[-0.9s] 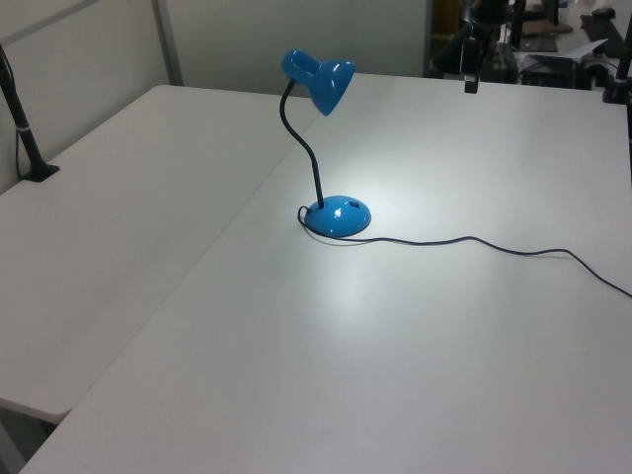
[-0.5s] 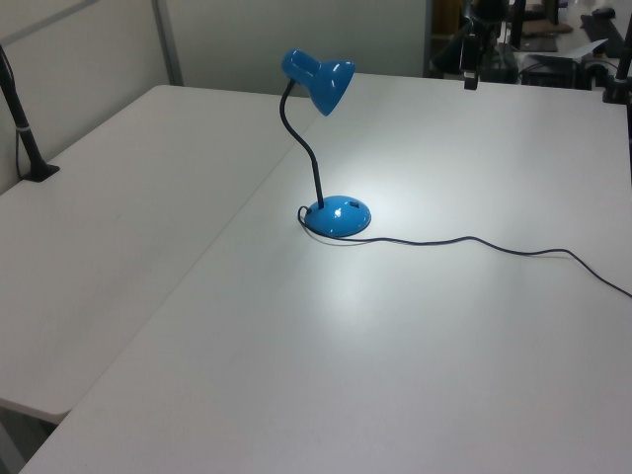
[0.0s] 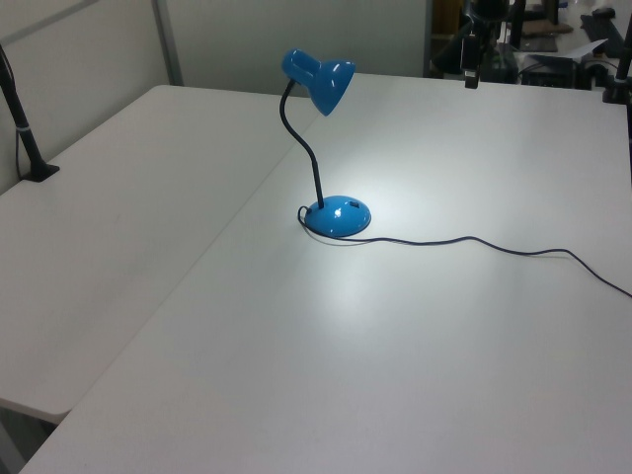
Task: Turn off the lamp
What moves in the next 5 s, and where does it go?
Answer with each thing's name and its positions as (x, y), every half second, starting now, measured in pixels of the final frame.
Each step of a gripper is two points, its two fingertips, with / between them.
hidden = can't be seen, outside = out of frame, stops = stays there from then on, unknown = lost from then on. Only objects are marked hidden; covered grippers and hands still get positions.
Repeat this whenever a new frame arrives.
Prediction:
gripper: (485, 68)/(472, 87) (477, 85)/(477, 86) (446, 104)/(446, 104) (411, 145)/(411, 146) (389, 176)/(389, 176) (376, 192)/(376, 192) (363, 199)/(363, 199) (357, 202)/(357, 202) (359, 203)/(359, 204) (385, 215)/(385, 215) (431, 166)/(431, 166)

